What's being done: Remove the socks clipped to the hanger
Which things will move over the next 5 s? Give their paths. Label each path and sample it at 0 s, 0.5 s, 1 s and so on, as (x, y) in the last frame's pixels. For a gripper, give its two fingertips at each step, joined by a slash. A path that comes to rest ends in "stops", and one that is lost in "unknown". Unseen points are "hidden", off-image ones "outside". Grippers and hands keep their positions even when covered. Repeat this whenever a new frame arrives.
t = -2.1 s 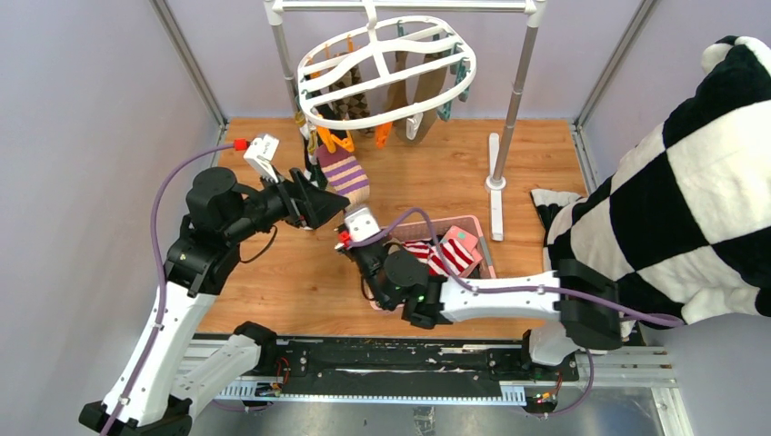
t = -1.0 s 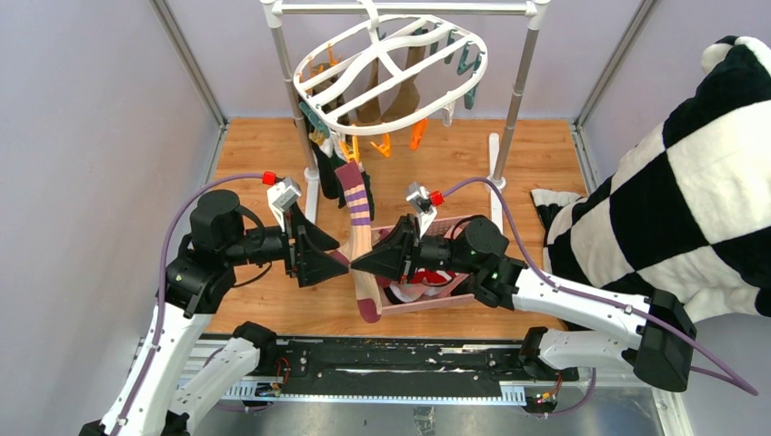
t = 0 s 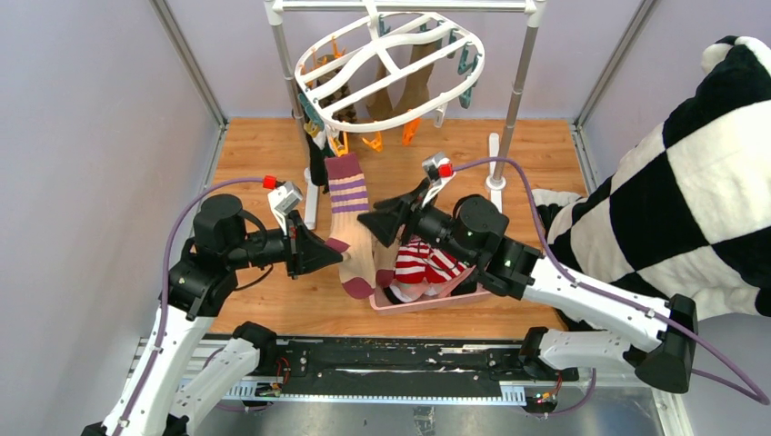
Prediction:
right gripper: (358, 218)/(373, 205) (335, 183)/(349, 171) (329, 163)/(342, 152) (330, 153)/(343, 143) (333, 145)/(346, 136) (338, 137)/(349, 132) (345, 141)/(355, 136) (349, 143)/(360, 138) (336, 153)/(353, 146) (330, 153)/(363, 140) (344, 191)/(377, 177)

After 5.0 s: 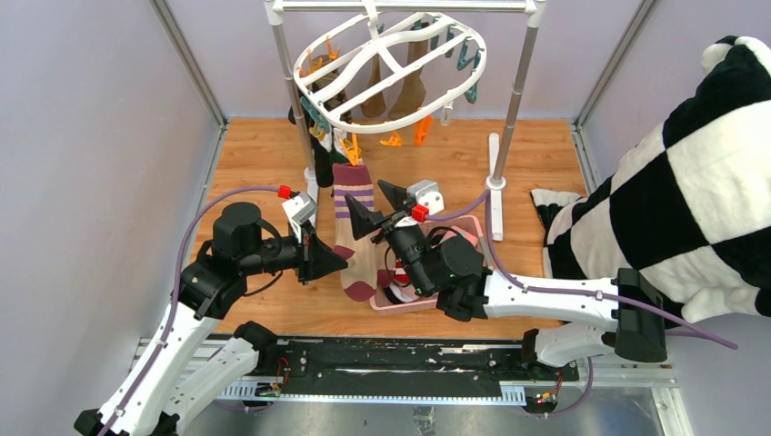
beige sock with purple stripes: (354, 232) (354, 232) (353, 232) (352, 239) (348, 277) (347, 279) (367, 275) (387, 270) (403, 266) stops
green snowman sock: (337, 173) (335, 173) (334, 173) (332, 174) (341, 178) (357, 176) (348, 175) (338, 175) (331, 174) stops
left gripper: (348, 266)/(346, 261) (348, 266)/(346, 261) (348, 266)/(346, 261) (348, 266)/(346, 261) (346, 266)/(344, 262) (343, 267)/(339, 261) (340, 267)/(330, 254) (338, 266)/(321, 246) (334, 262)/(316, 237) (322, 244)/(308, 214) (305, 221)/(283, 189)
right gripper: (346, 195)/(378, 181) (336, 172)/(369, 159) (327, 152)/(358, 141) (332, 140)/(348, 136) (338, 158)/(356, 147) (362, 232)/(387, 198) (382, 242)/(400, 217) (402, 253)/(412, 236) (423, 258)/(425, 242) (415, 240)/(423, 224) (375, 226)/(390, 214)

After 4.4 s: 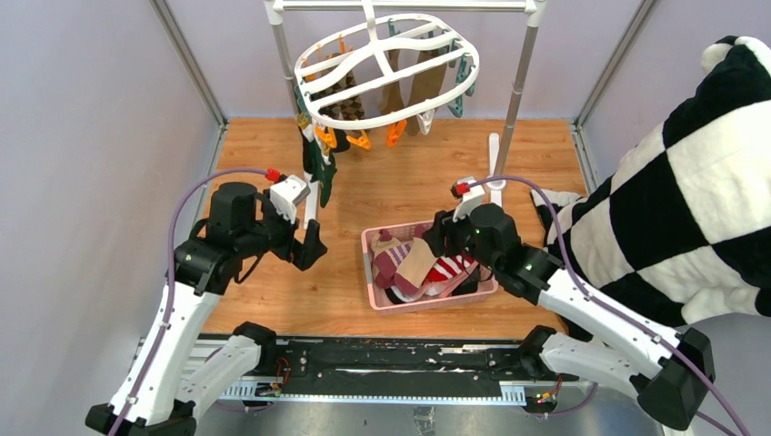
green snowman sock: (325, 171) (329, 173) (332, 174) (334, 180) (335, 193) (339, 215) (341, 222) (342, 222) (344, 215) stops
left gripper: (326, 249)/(314, 220) (310, 227)/(290, 195) (293, 205)/(265, 170) (295, 209)/(263, 173) (307, 220)/(271, 184) (323, 231)/(306, 206) (333, 232)/(323, 211) (339, 226)/(330, 205) (344, 219)/(339, 207) (342, 217)/(340, 212) (340, 219)/(338, 214)
right gripper: (425, 243)/(431, 226) (386, 230)/(398, 217) (346, 216)/(365, 207) (338, 208)/(351, 202) (335, 204)/(340, 201) (339, 229)/(342, 225) (342, 239)/(345, 235) (345, 239)/(347, 235) (346, 235)/(355, 222) (348, 210)/(364, 191) (337, 183)/(351, 172)

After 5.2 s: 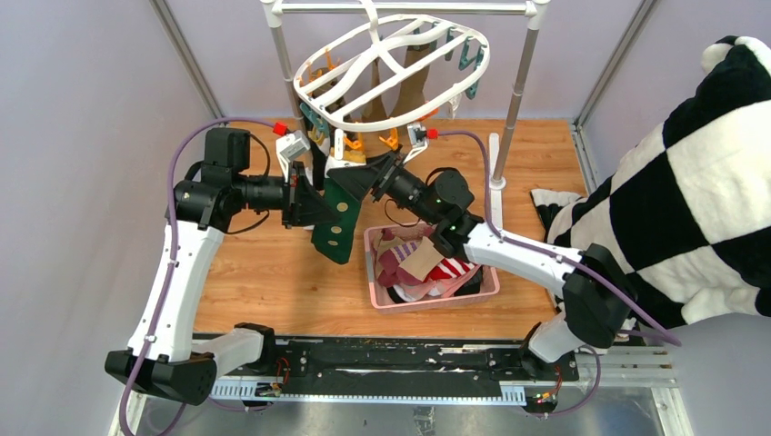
green snowman sock: (339, 212) (339, 213) (339, 213) (340, 214) (334, 241) (333, 242) (331, 254) (329, 255) (366, 256) (406, 257) (441, 258)
left gripper: (341, 219)/(339, 214) (339, 221)/(337, 216) (340, 223)/(337, 218) (339, 224)/(336, 219) (336, 232)/(334, 227) (336, 236)/(334, 231) (336, 246)/(334, 242) (338, 251)/(336, 241) (333, 244)/(326, 226) (326, 236)/(315, 209) (320, 228)/(304, 194)
right gripper: (328, 175)/(339, 169) (327, 154)/(337, 149) (326, 139)/(335, 135) (331, 128)/(338, 124) (348, 168)/(359, 162) (355, 232)/(372, 198) (337, 266)/(343, 217) (330, 258)/(334, 229) (370, 257)/(373, 231) (413, 256)/(416, 232) (451, 253)/(454, 231)

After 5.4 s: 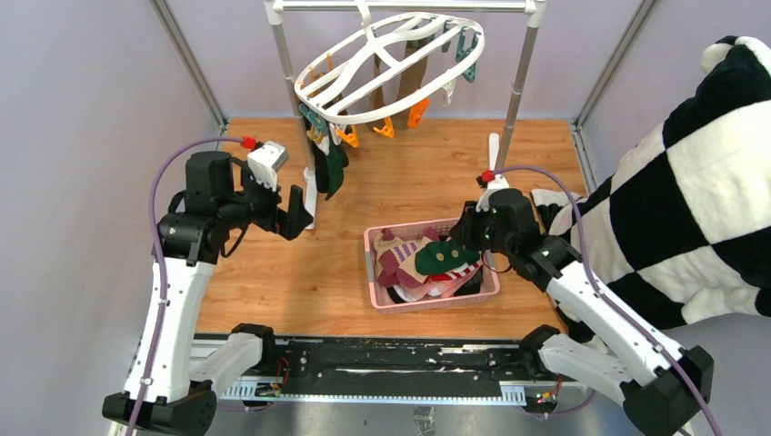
green snowman sock: (333, 166) (333, 166) (333, 166) (333, 166) (331, 168) (331, 171) (337, 184) (341, 196) (346, 208) stops
left gripper: (313, 219)/(298, 187) (300, 209)/(279, 172) (293, 203)/(268, 166) (291, 203)/(264, 165) (289, 204)/(263, 166) (291, 208)/(264, 170) (294, 216)/(269, 178) (312, 226)/(294, 195) (329, 237)/(319, 211) (334, 246)/(328, 220) (334, 253)/(332, 226)
right gripper: (452, 237)/(461, 218) (450, 246)/(455, 233) (434, 246)/(440, 226) (368, 218)/(406, 190) (311, 183)/(363, 160) (325, 179)/(334, 173) (337, 198)/(341, 194) (340, 213)/(343, 208) (343, 227)/(345, 222) stops

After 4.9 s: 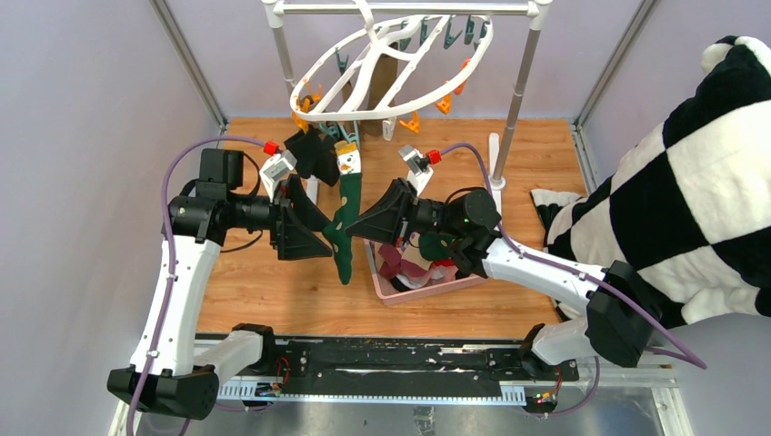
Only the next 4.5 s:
green snowman sock: (346, 212) (346, 208) (346, 207) (346, 206) (346, 207) (347, 207) (345, 229) (339, 246) (338, 255) (343, 252)
left gripper: (334, 254)/(331, 225) (339, 241)/(336, 235) (336, 238)/(334, 233) (335, 236)/(333, 231) (335, 237)/(333, 232) (335, 237)/(333, 232) (333, 243)/(331, 238) (331, 246)/(329, 241) (330, 251)/(326, 243) (330, 261)/(318, 229)
right gripper: (345, 232)/(347, 228) (341, 229)/(345, 224) (340, 193)/(354, 182) (339, 163)/(358, 151) (338, 147)/(353, 138) (336, 130)/(348, 126) (341, 131)/(355, 126) (346, 178)/(375, 163) (343, 254)/(351, 226) (347, 251)/(349, 244)

